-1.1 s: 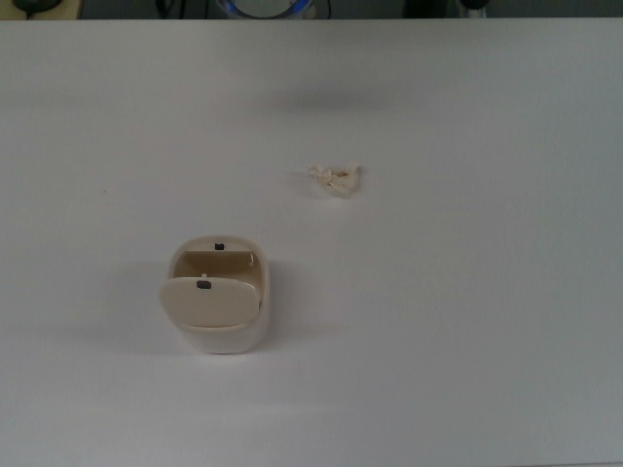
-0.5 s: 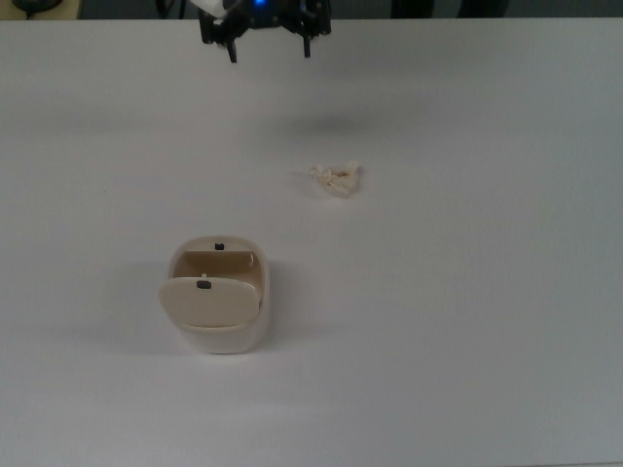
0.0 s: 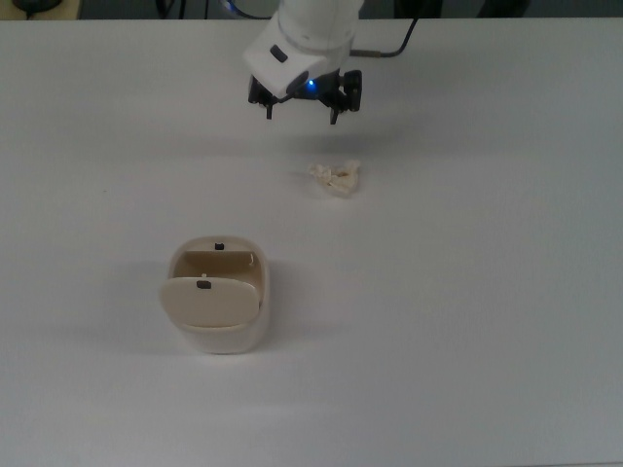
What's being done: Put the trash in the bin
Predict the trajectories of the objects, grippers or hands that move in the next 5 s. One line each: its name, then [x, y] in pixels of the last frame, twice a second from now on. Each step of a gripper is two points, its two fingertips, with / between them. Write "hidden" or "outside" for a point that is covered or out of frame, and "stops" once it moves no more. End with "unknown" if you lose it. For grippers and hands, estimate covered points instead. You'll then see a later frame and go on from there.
crumpled white paper: [337, 179] [337, 181] [337, 183] [339, 184] [346, 194] [254, 203] [202, 214] [234, 281] hidden hidden hidden
gripper: [271, 115]/[329, 120] [294, 157]/[344, 168] [311, 165]/[354, 175] [327, 175]/[344, 179] [339, 190]/[344, 192] [259, 200]/[264, 202] [207, 205]/[219, 213] [193, 194]/[236, 222] [228, 116]/[293, 140] [203, 48]/[275, 54] [145, 7]/[220, 12]

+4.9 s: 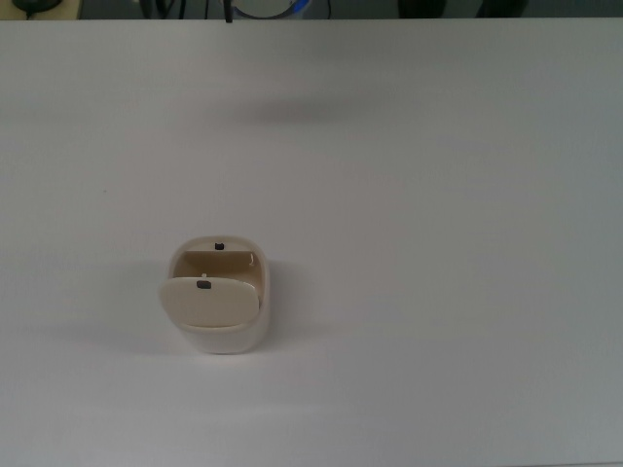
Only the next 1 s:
gripper: [150, 11]/[224, 16] [136, 3]/[211, 10] outside/[200, 5]

